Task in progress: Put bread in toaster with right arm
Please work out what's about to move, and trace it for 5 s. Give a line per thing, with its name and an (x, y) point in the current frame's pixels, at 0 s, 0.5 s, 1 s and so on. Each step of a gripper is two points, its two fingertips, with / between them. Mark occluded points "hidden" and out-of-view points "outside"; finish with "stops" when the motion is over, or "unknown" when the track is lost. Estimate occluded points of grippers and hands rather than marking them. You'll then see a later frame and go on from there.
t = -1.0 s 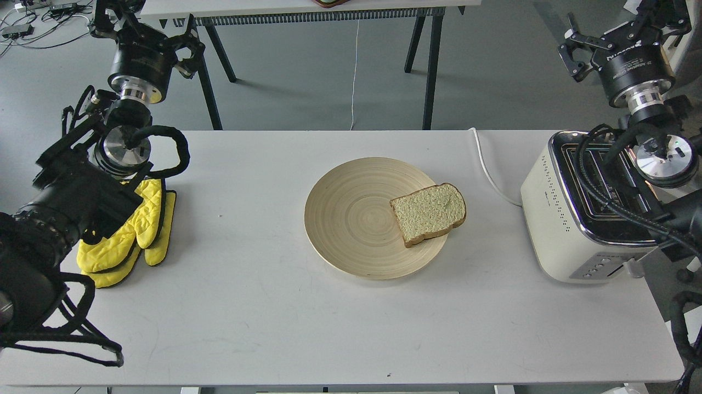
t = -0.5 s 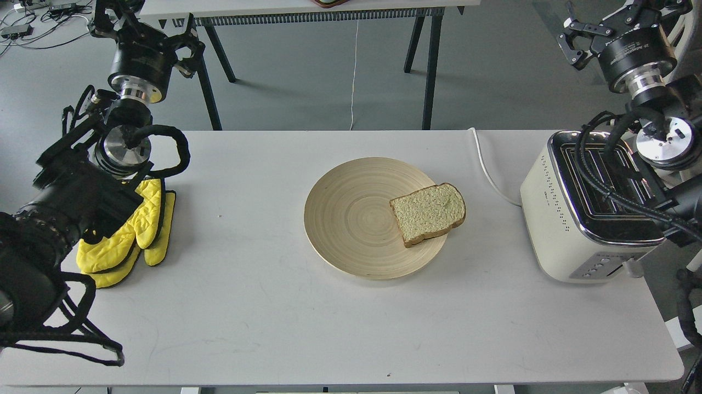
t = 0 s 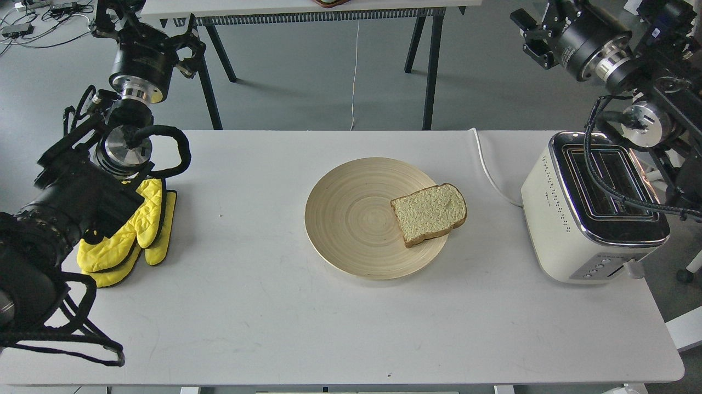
slice of bread: (429, 213) (429, 213) (429, 213) (428, 213) (425, 209) (422, 205) (444, 142) (550, 97) (616, 130) (624, 160) (614, 171)
robot's right gripper: outside/(518, 14) (450, 96)/(471, 119) (442, 171)/(472, 181) (451, 190)/(473, 196) (446, 199)/(463, 204) (450, 188)/(454, 189) (450, 138)/(450, 138) (602, 53)/(602, 53) (657, 109)/(657, 109) (663, 130)/(663, 130) (628, 144)/(652, 148)

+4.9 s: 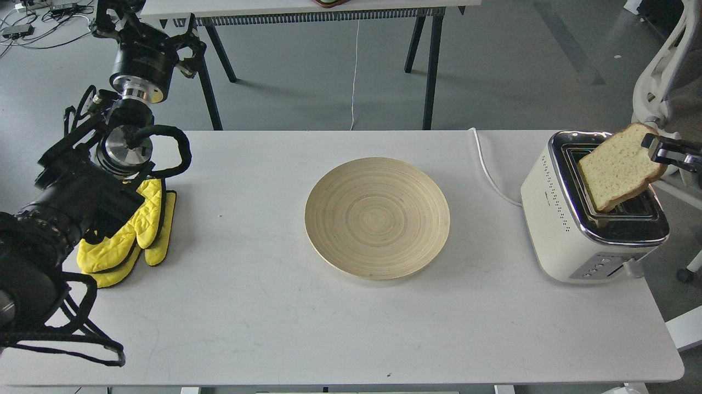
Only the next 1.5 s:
slice of bread: (621, 167) (598, 180) (589, 185) (589, 185)
robot's right gripper: (646, 141)/(658, 143) (602, 116)/(647, 125) outside/(580, 35) outside

